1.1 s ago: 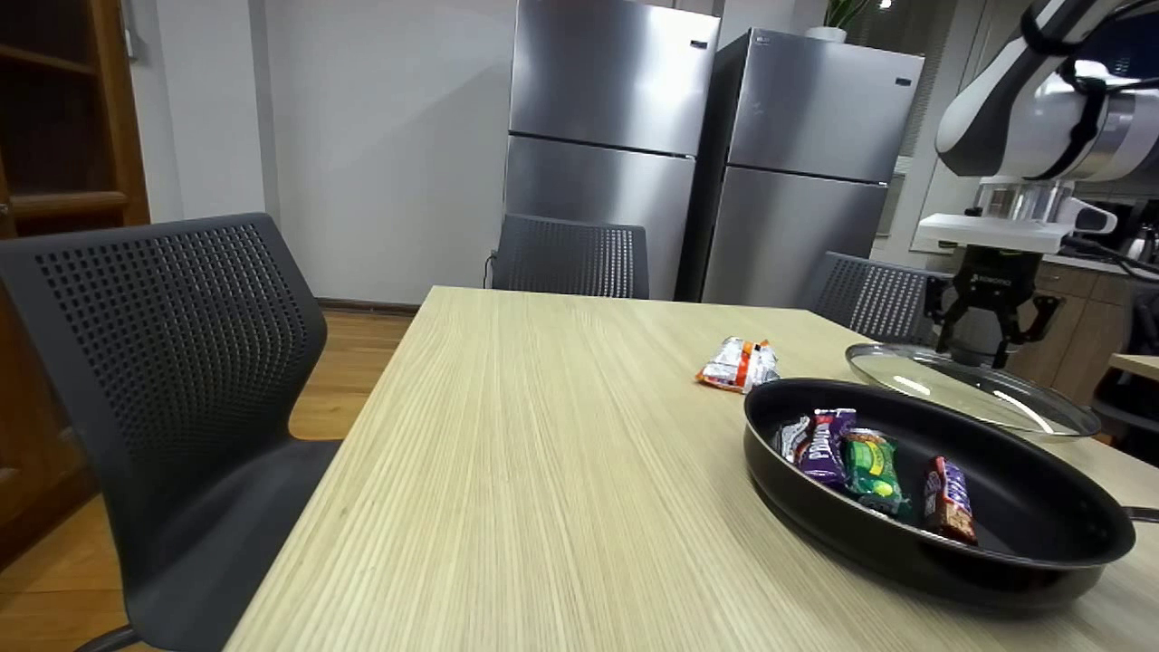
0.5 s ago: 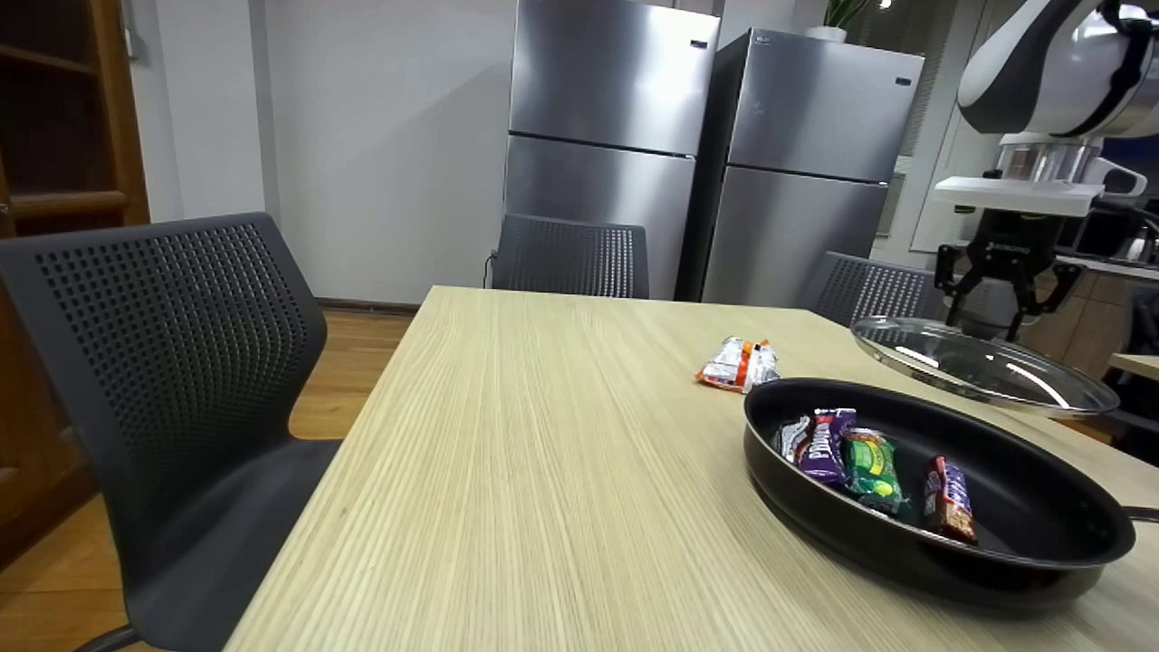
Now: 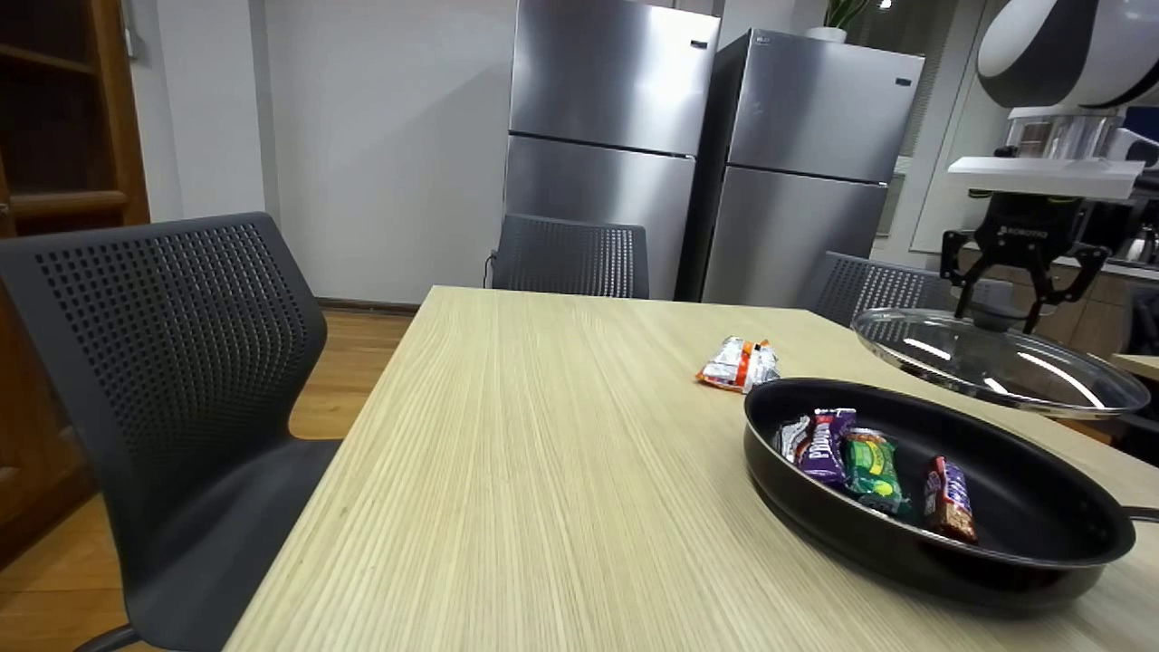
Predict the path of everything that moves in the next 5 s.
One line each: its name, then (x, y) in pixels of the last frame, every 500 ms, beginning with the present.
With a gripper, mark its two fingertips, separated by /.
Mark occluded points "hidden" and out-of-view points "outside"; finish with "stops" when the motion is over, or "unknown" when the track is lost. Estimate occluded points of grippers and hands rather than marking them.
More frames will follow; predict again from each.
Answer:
glass lid with black knob: (1001, 360) (1004, 374) (997, 391) (974, 415) (958, 430) (953, 444) (953, 461) (945, 458) stops
gripper: (1026, 332)/(964, 319) (1033, 339)/(963, 326) (1022, 347)/(947, 334) (996, 365)/(916, 352) (972, 375)/(892, 363) (971, 389)/(889, 376) (970, 405)/(889, 392) (962, 403)/(882, 390) (961, 407)/(882, 393) (958, 405)/(881, 391) (969, 398)/(869, 380)

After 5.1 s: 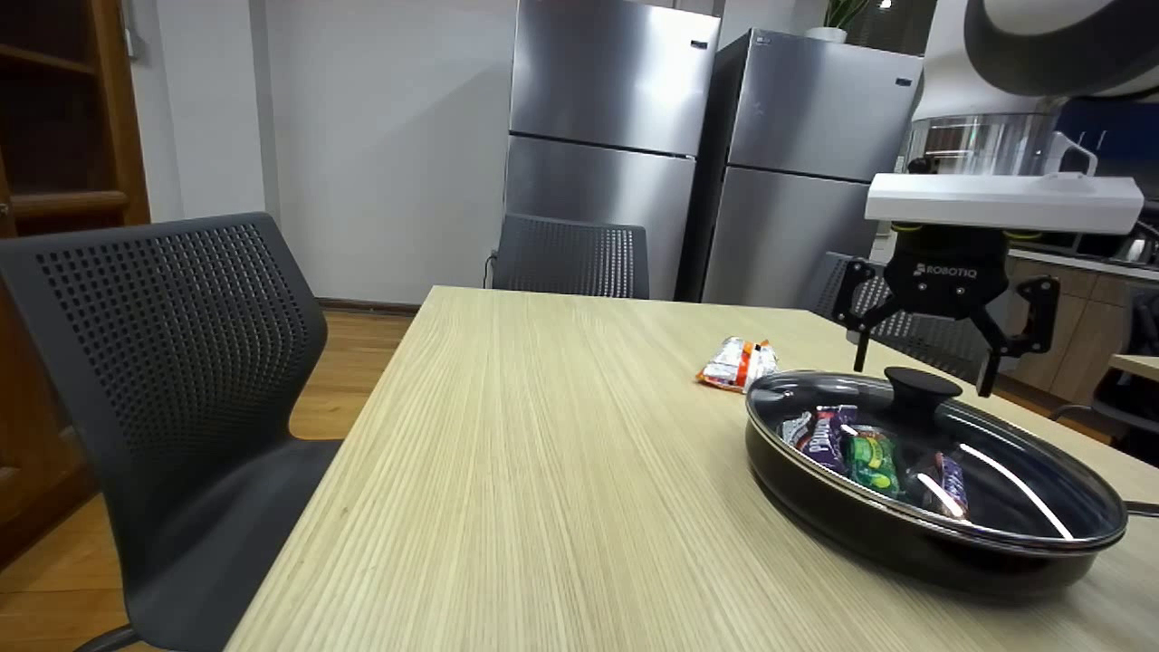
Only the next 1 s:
gripper: (975, 391)/(863, 371) (970, 345)/(859, 325) (987, 298)/(877, 277)

